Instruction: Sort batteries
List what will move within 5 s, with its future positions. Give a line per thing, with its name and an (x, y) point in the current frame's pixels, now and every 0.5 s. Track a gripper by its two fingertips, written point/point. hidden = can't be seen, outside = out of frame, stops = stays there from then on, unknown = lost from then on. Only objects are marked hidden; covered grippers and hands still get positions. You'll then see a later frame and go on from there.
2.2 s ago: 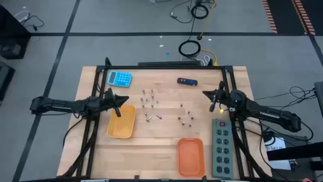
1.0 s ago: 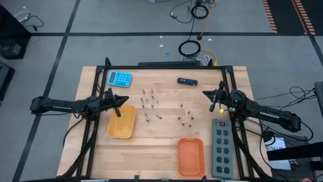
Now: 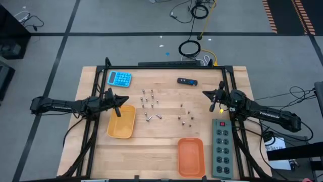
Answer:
robot's left gripper: (129, 97)/(129, 98) (129, 97)/(129, 98) (129, 96)/(129, 97) (126, 87)/(126, 87) (136, 93)/(136, 93) (139, 88)/(142, 93) (141, 87)/(143, 92) (142, 84)/(144, 90) (142, 84)/(145, 89) (142, 84)/(144, 89) (141, 91)/(142, 97)
robot's right gripper: (202, 92)/(202, 92) (202, 91)/(202, 91) (201, 94)/(201, 94) (200, 96)/(200, 95) (192, 95)/(193, 93) (181, 97)/(182, 96) (176, 100)/(177, 99) stops

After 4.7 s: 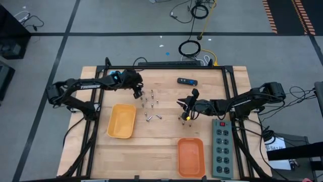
silver battery: (142, 99) (142, 99) (142, 99) (142, 99) hidden hidden hidden hidden (121, 124) (125, 123) (129, 124)
robot's left gripper: (141, 82)/(143, 87) (141, 91)/(143, 96) (140, 94)/(141, 99) (141, 96)/(142, 102) (142, 98)/(142, 100) (141, 92)/(142, 94) (122, 109)/(122, 111) (124, 108)/(126, 114) (139, 95)/(141, 102) (142, 102)/(143, 109) (143, 105)/(144, 109)
robot's right gripper: (177, 101)/(178, 99) (177, 101)/(178, 99) (177, 102)/(178, 100) (177, 101)/(178, 100) (177, 101)/(178, 100) (178, 100)/(179, 98) (177, 93)/(179, 92) (175, 94)/(176, 93) (171, 103)/(172, 101) stops

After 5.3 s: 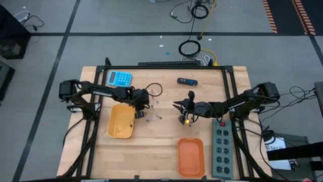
silver battery: (131, 124) (126, 123) (121, 124) (116, 122) (117, 122) (116, 122) hidden (116, 122) stops
silver battery: (146, 114) (146, 114) (146, 114) (146, 114) hidden hidden hidden (118, 117) hidden (118, 117) (118, 117)
robot's left gripper: (143, 106)/(144, 107) (133, 106)/(134, 107) (130, 106)/(132, 113) (144, 108)/(144, 115) (147, 112)/(147, 118) (143, 108)/(143, 109) (122, 114)/(122, 118) (135, 110)/(136, 115) (147, 117)/(147, 123) (149, 114)/(150, 121) (149, 118)/(150, 120)

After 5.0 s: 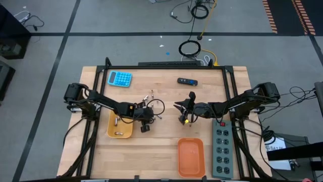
silver battery: hidden (154, 151) (156, 163) (164, 163) (174, 163) hidden hidden hidden hidden hidden hidden
orange tray: (191, 158) (191, 158) (191, 158) (191, 158) (191, 158) (191, 158) (191, 158) (194, 156) (198, 154) (198, 153) (193, 156)
robot's left gripper: (149, 118)/(150, 120) (150, 117)/(150, 118) (141, 111)/(142, 120) (142, 120)/(143, 130) (153, 139)/(152, 150) (155, 140)/(155, 150) (153, 141)/(154, 151) stops
robot's right gripper: (173, 105)/(174, 103) (173, 105)/(174, 103) (175, 102)/(176, 100) (174, 109)/(175, 107) (175, 124)/(175, 122) (173, 154)/(173, 151) (173, 169)/(172, 163) (175, 169)/(172, 161) (179, 161)/(176, 153) (175, 165)/(171, 158) (177, 165)/(172, 159)

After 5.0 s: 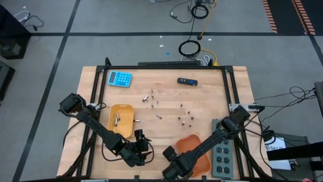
silver battery: hidden hidden hidden hidden hidden (172, 162) (175, 162) (179, 161) (182, 161) hidden hidden
robot's left gripper: (151, 141)/(152, 151) (151, 142)/(152, 152) (151, 142)/(152, 153) (149, 151)/(148, 162) (155, 150)/(153, 161) (166, 153)/(162, 161) (171, 153)/(165, 160) (175, 157)/(169, 164) (182, 155)/(178, 163) (181, 149)/(179, 158) (166, 140)/(166, 149)
robot's right gripper: (177, 165)/(172, 159) (176, 163)/(171, 158) (172, 160)/(170, 157) (171, 158)/(169, 154) (172, 156)/(170, 150) (182, 136)/(182, 130) (183, 130)/(184, 124) (183, 115)/(185, 109) (183, 106)/(186, 101) (181, 111)/(184, 106) (178, 148)/(178, 142)

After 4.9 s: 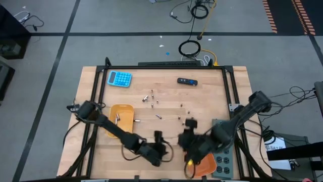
orange tray: (198, 157) (199, 155) (200, 155) (201, 155) (201, 150) (201, 145) (200, 141) stops
robot's left gripper: (169, 142)/(168, 151) (149, 138)/(151, 147) (142, 137)/(145, 146) (142, 138)/(145, 147) (143, 138)/(145, 147) (143, 139)/(145, 148) (145, 138)/(148, 147) (149, 120)/(152, 127) (147, 112)/(150, 118) (142, 108)/(146, 114) (144, 107)/(148, 114)
robot's right gripper: (177, 144)/(178, 137) (178, 168)/(177, 161) (186, 166)/(183, 159) (188, 164)/(186, 156) (184, 156)/(181, 150) (178, 149)/(175, 143) (162, 136)/(162, 129) (157, 111)/(157, 105) (158, 84)/(158, 78) (165, 78)/(166, 72) (165, 77)/(165, 70)

